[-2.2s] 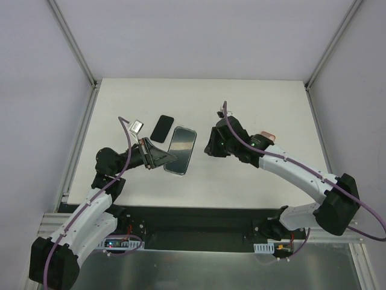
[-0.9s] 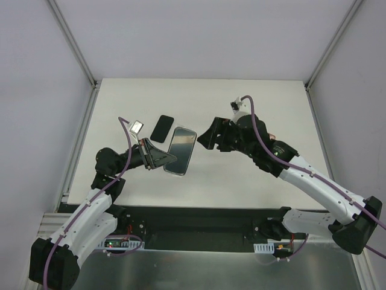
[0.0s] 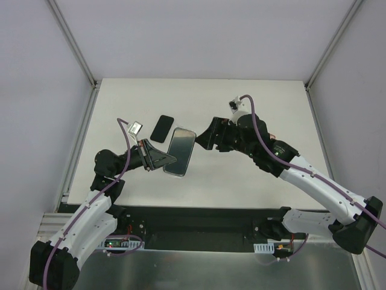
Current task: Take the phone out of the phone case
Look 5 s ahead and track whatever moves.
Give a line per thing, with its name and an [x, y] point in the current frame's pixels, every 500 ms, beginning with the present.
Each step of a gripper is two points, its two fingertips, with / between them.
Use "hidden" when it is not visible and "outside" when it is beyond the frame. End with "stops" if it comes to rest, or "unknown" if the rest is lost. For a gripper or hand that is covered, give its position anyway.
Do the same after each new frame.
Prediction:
light blue phone with dark screen: [180, 152] [179, 153] [179, 153] [179, 153] [179, 153] [178, 149] [176, 147] [175, 148] [173, 153] [173, 157] [171, 162]
black phone case: [180, 152] [179, 153] [179, 153] [179, 153] [179, 153] [178, 149] [176, 147] [175, 148] [173, 153] [173, 157] [171, 162]
robot's left gripper: [176, 158]/[176, 158] [176, 158]/[176, 158] [176, 160]/[176, 160] [176, 160]/[176, 160] [176, 159]/[176, 159] [176, 157]/[176, 157] [175, 155]/[175, 155] [176, 157]/[175, 157] [176, 165]/[175, 165] [175, 172]/[174, 172] [174, 176]/[173, 176]
robot's right gripper: [196, 139]/[211, 139] [195, 138]/[210, 138] [197, 137]/[212, 137] [197, 137]/[212, 138] [195, 139]/[209, 139] [192, 137]/[205, 137] [189, 132]/[200, 133] [181, 131]/[191, 132] [176, 135]/[184, 133] [175, 141]/[182, 136] [174, 145]/[180, 139]

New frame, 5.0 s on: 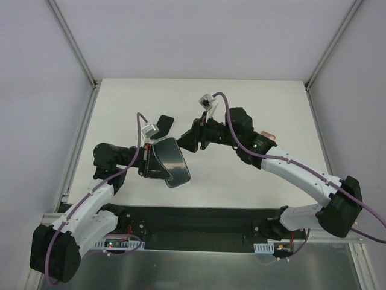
light blue phone with dark screen: [171, 162] [170, 163] [170, 160] [171, 158] [173, 159] [189, 172] [200, 174] [202, 169] [201, 171] [202, 174] [203, 174]
black phone case: [171, 162] [170, 163] [170, 160] [171, 158] [173, 159] [189, 172] [200, 174] [204, 169] [202, 171] [203, 174] [204, 174]
robot's left gripper: [174, 176]/[173, 176] [171, 176]/[171, 177] [174, 172]/[173, 172] [175, 166]/[175, 166] [181, 153]/[179, 152] [177, 132]/[178, 133] [178, 141]/[186, 139] [186, 160]/[200, 161] [184, 163]/[199, 161] [193, 155]/[207, 151] [194, 161]/[208, 157]
robot's right gripper: [174, 144]/[181, 138] [173, 149]/[177, 142] [170, 153]/[173, 148] [173, 146]/[174, 146] [179, 153]/[180, 152] [197, 170]/[198, 170] [207, 164]/[208, 165] [208, 162]/[209, 163] [207, 164]/[208, 165] stops

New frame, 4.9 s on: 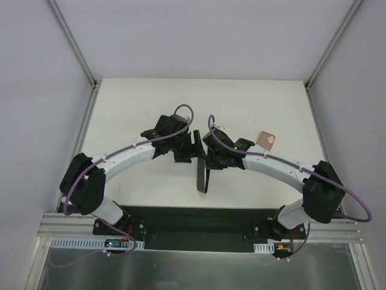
light blue phone with dark screen: [203, 174] [205, 174] [206, 175] [211, 175] [216, 179] [219, 186] [220, 187] [220, 187] [220, 184] [213, 185] [207, 185]
black phone case: [204, 174] [206, 174] [207, 175] [213, 175] [217, 179] [220, 186] [220, 187] [221, 187] [223, 183] [231, 177] [238, 172]
robot's left gripper: [193, 161]/[207, 157] [195, 160]/[209, 157] [202, 158]/[206, 157] [206, 159]/[209, 158] [208, 160]/[210, 160] [209, 169]/[211, 169] [209, 173]/[213, 173] [212, 176]/[214, 175] [213, 170]/[215, 169] [213, 166]/[214, 166] [198, 175]/[199, 175]
robot's right gripper: [208, 166]/[209, 166] [209, 166]/[210, 166] [209, 165]/[210, 165] [214, 166]/[215, 166] [216, 166]/[217, 166] [218, 172]/[219, 172] [217, 173]/[218, 173] [217, 174]/[218, 174] [221, 169]/[222, 169] [224, 166]/[225, 166] [247, 161]/[248, 162]

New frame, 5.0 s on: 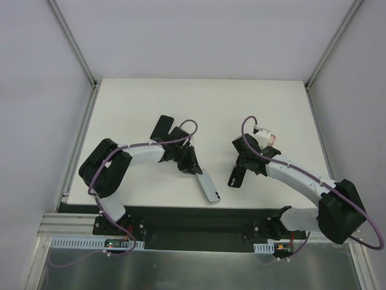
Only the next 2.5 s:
light blue phone with dark screen: [207, 185] [192, 169] [173, 150] [176, 147] [184, 151] [189, 153]
black phone case: [238, 172] [234, 161] [229, 148] stops
robot's left gripper: [198, 175]/[200, 174] [186, 163]/[188, 163] [169, 137]/[169, 137] [186, 135]/[186, 135] [185, 136]/[202, 139] [169, 125]/[191, 127]
robot's right gripper: [247, 161]/[248, 162] [240, 138]/[241, 139] [226, 132]/[244, 138] [238, 142]/[257, 149] [256, 152]/[276, 160] [265, 155]/[286, 163]

